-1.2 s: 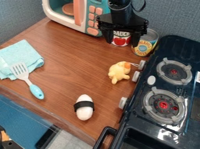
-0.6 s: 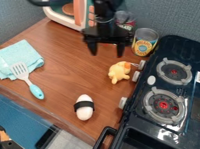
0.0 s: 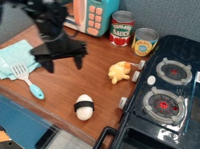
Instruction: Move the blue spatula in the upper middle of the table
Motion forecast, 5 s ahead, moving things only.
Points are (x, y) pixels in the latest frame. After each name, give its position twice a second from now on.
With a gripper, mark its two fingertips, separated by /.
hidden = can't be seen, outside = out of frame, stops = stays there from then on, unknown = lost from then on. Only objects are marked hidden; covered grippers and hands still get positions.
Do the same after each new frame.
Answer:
spatula with blue handle: (27, 80) (27, 80) (27, 80) (27, 80) (35, 78) (45, 68) (76, 48) (100, 47) (107, 50) (110, 53) (111, 55)
black robot gripper: (52, 73)/(79, 69) (36, 84)/(62, 78) (32, 90)/(55, 85) (29, 96)/(49, 92) (33, 94)/(46, 92) (43, 84)/(56, 82) (73, 62)/(84, 60) (95, 60)/(105, 60) (99, 59)/(112, 59) (98, 58)/(117, 59) (98, 58)/(119, 59)

